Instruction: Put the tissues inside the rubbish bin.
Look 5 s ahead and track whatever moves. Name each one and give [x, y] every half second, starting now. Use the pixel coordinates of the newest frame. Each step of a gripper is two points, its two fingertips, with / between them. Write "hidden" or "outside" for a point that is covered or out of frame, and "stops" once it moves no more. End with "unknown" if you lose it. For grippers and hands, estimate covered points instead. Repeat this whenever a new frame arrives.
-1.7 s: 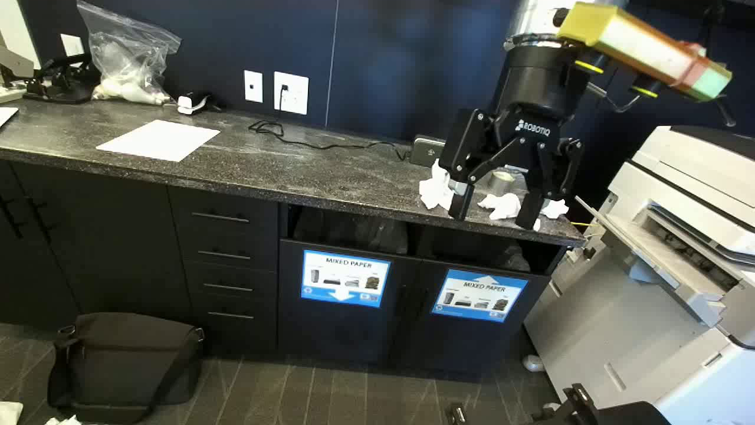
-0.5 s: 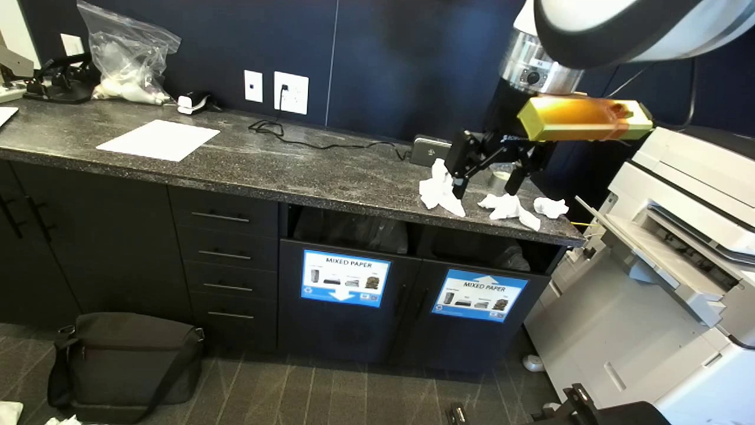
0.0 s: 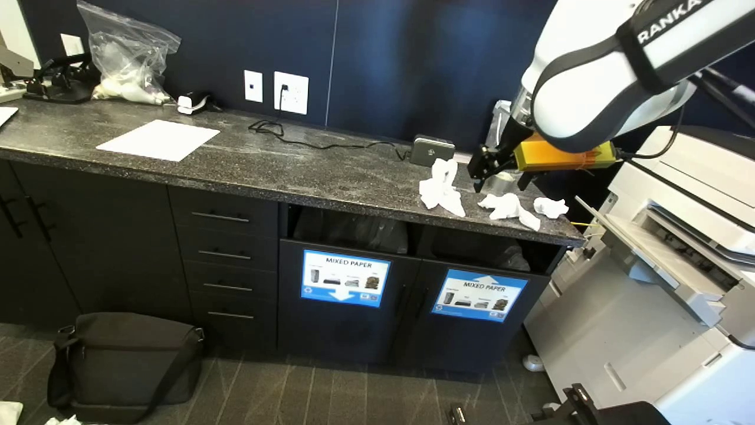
gripper: [519, 187]/[479, 189] [509, 196]/[476, 196] [499, 184]/[470, 187] [510, 174]/[484, 181] [520, 182]/[495, 190] [525, 193]/[500, 202] [526, 197]/[502, 205] [522, 201]/[503, 207] [515, 206]/[508, 207] [511, 209]/[505, 209] [503, 211]/[497, 211]

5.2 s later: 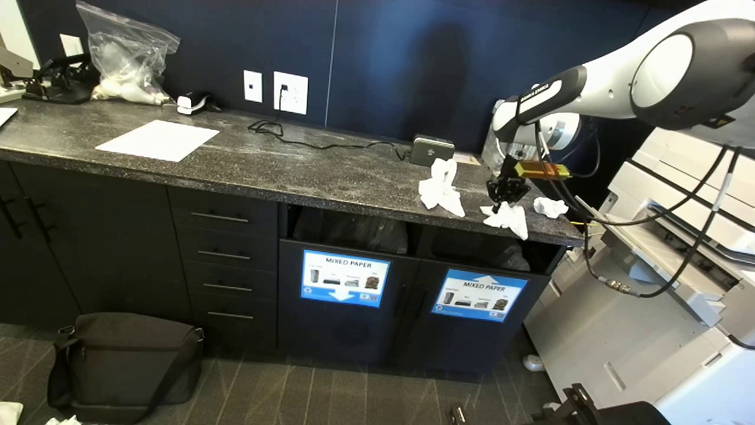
long crumpled white tissue: [506, 218] [500, 236] [492, 254] [475, 262] [468, 264] [467, 260] [468, 260] [468, 258] [468, 253] [466, 250] [463, 248]
gripper: [501, 213]/[496, 212] [499, 228]/[493, 227] [491, 247]/[486, 247] [476, 258]/[470, 258] [469, 263]/[463, 264] [469, 261]/[465, 262] [473, 261]/[468, 261] [471, 247]/[466, 246] [472, 234]/[467, 233] [473, 235]/[468, 233] [464, 239]/[460, 238]

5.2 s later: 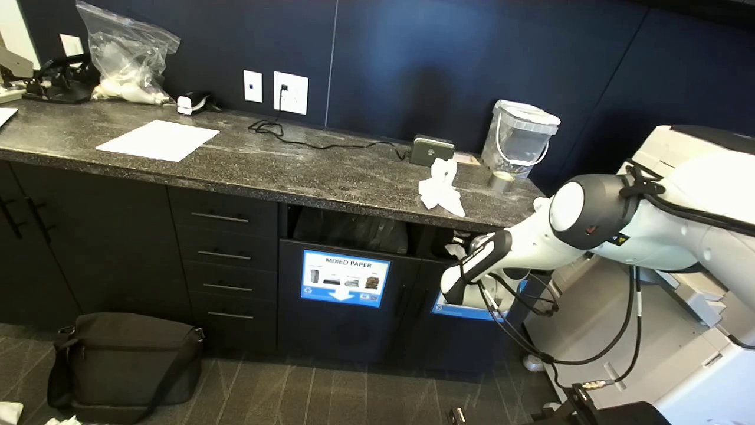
gripper: [463, 241]/[459, 239] [468, 240]/[463, 237] [464, 245]/[450, 240] [464, 245]/[441, 238] [464, 244]/[441, 239] [466, 246]/[442, 242] [467, 244]/[444, 243] [475, 241]/[452, 241] [475, 239]/[452, 239] [478, 236]/[454, 235] [487, 245]/[461, 244]

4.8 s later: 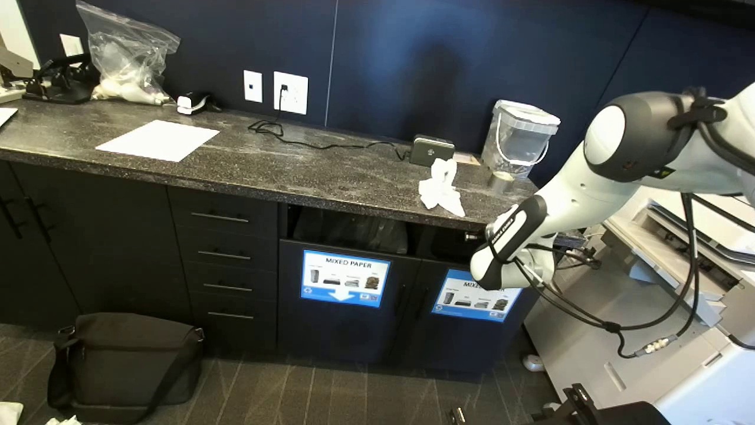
gripper: [485, 243]/[460, 241] [492, 236]/[465, 237] [518, 200]/[488, 203] [538, 163]/[505, 166] [554, 175]/[521, 173] [556, 189]/[526, 179] [560, 187]/[535, 173] [564, 201]/[547, 184] [558, 202]/[549, 184] [552, 212]/[547, 193] [551, 212]/[549, 193]

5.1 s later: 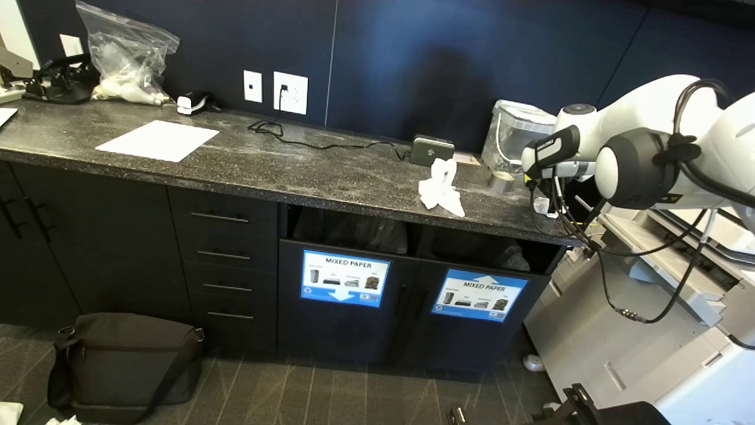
small crumpled white tissue: [549, 208] [547, 207] [545, 205] [544, 205] [535, 203] [515, 200] [500, 200] [489, 205] [491, 221] [504, 246] [504, 267]
gripper: [552, 212]/[550, 192] [554, 214]/[552, 195] [553, 215]/[552, 201] [552, 211]/[552, 207] [543, 211]/[542, 208] [524, 206]/[522, 204] [505, 204]/[502, 201] [492, 207]/[488, 205] [494, 222]/[489, 220] [509, 250]/[504, 249] [505, 264]/[501, 265]

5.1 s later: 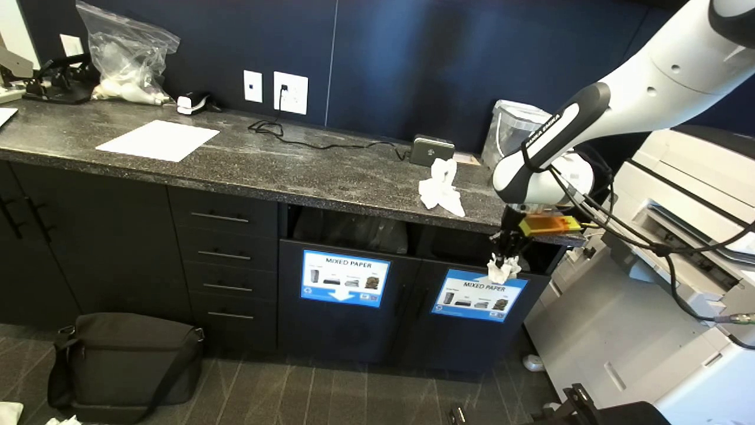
small crumpled white tissue: [503, 269] [491, 274] [478, 284] [472, 282] [467, 267] [467, 254] [467, 249] [465, 245] [464, 244] stops
gripper: [504, 266]/[499, 266] [492, 269]/[488, 270] [480, 276]/[476, 277] [474, 275]/[470, 276] [472, 261]/[468, 261] [478, 247]/[474, 246] [477, 241]/[473, 240] [478, 234]/[474, 233] [472, 241]/[469, 239] [471, 243]/[467, 241] [473, 244]/[461, 240]

